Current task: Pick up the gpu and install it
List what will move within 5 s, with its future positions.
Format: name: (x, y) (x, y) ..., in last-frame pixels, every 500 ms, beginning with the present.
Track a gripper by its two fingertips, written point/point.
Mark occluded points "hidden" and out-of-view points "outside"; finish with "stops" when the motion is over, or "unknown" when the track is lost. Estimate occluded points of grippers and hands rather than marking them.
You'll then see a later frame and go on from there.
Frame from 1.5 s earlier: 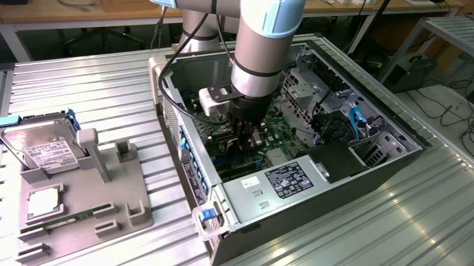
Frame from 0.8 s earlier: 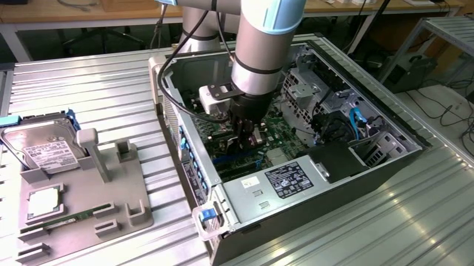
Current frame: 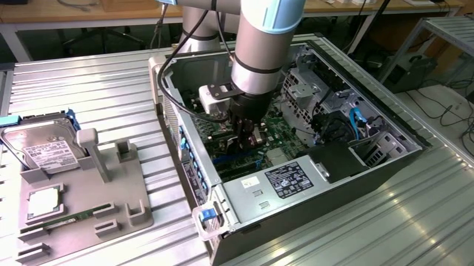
gripper: (236, 144)/(240, 150) (236, 144)/(240, 150) (236, 143)/(239, 149) (236, 143)/(239, 149) (237, 144)/(241, 150) (237, 146)/(240, 152) (235, 150)/(239, 156) (235, 149)/(239, 156) (237, 141)/(242, 149) (239, 134)/(244, 142) (241, 126)/(246, 135)

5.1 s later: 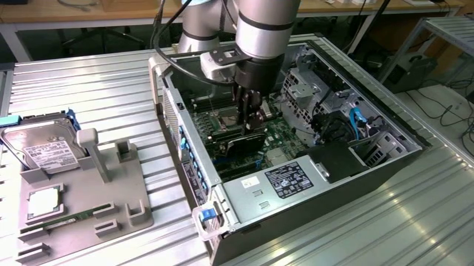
gripper: (242, 125)/(247, 134) (243, 126)/(246, 132) (244, 129)/(244, 129) (244, 129)/(244, 129) (244, 129)/(244, 129) (244, 128)/(244, 129) (238, 131)/(238, 131) (236, 132)/(236, 132) stops

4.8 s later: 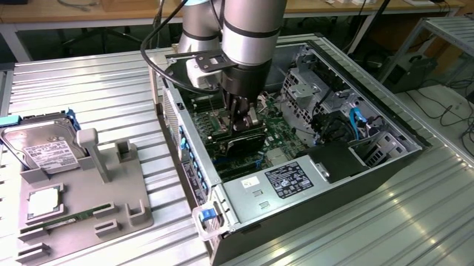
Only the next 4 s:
gripper: (234, 134)/(235, 134) (234, 135)/(234, 135) (232, 136)/(232, 136) (229, 137)/(229, 137) (227, 137)/(227, 138) stops

